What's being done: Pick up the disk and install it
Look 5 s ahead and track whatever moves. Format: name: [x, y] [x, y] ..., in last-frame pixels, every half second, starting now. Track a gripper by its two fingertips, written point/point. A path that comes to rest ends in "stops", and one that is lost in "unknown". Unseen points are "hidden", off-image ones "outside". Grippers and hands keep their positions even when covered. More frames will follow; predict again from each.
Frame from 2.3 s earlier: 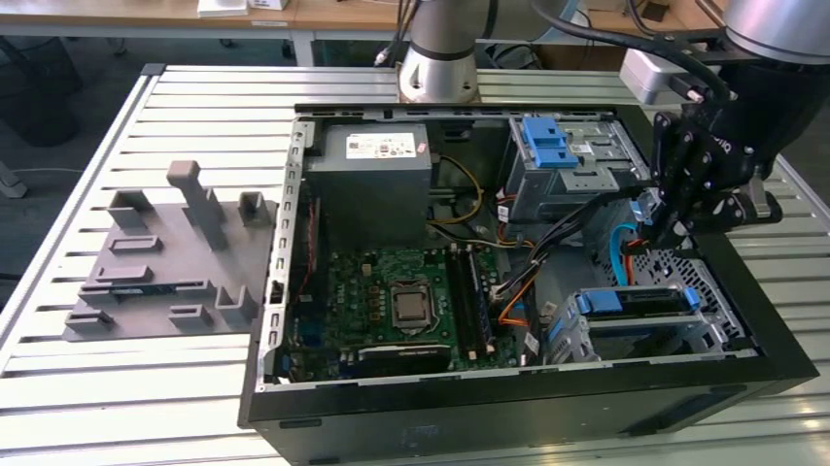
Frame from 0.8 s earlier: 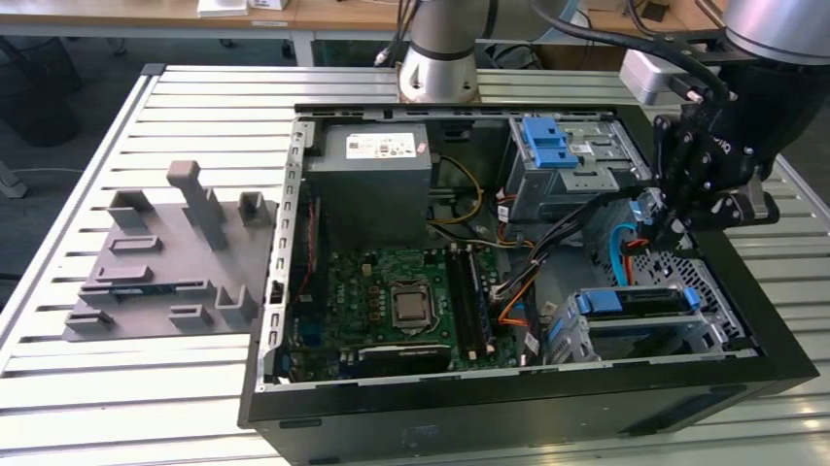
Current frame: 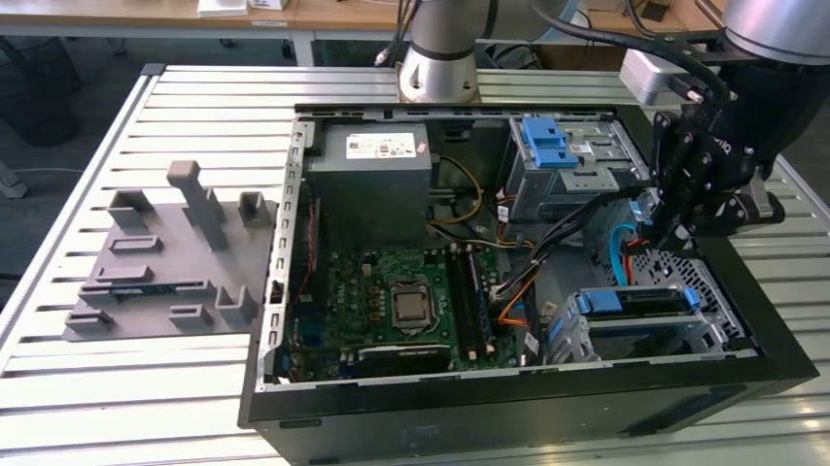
gripper: [659, 230]/[669, 247] [659, 229]/[669, 246] [659, 227]/[669, 243] [659, 226]/[669, 242] [656, 225]/[667, 240] [657, 231]/[668, 246] [659, 234]/[669, 248] [662, 239]/[666, 244] [657, 231]/[660, 236] [655, 229]/[658, 234] [660, 242]/[663, 247]

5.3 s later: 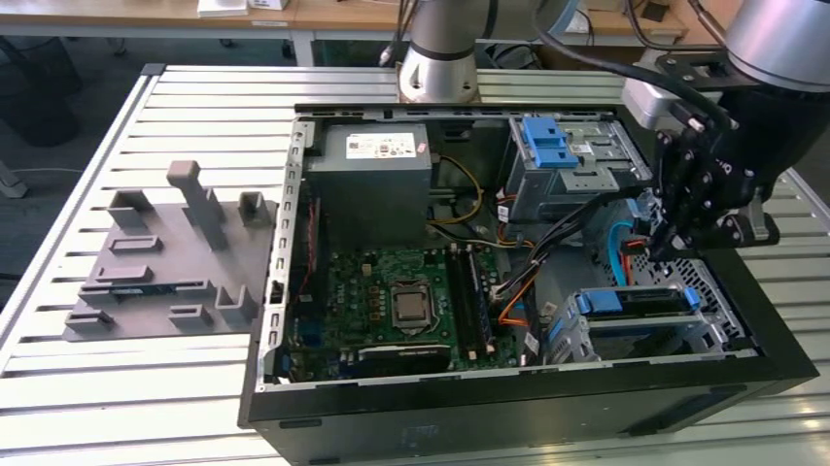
black SATA cable connector: [658, 249] [656, 246] [655, 249] [656, 255] [659, 264] [660, 267] [661, 272] [663, 278] stops
gripper: [662, 249]/[665, 254] [658, 244]/[662, 250] [659, 249]/[662, 254] [658, 255]/[661, 261] [661, 264]/[664, 270] [661, 266]/[664, 272] [664, 273]/[667, 279] [664, 278]/[667, 284] stops

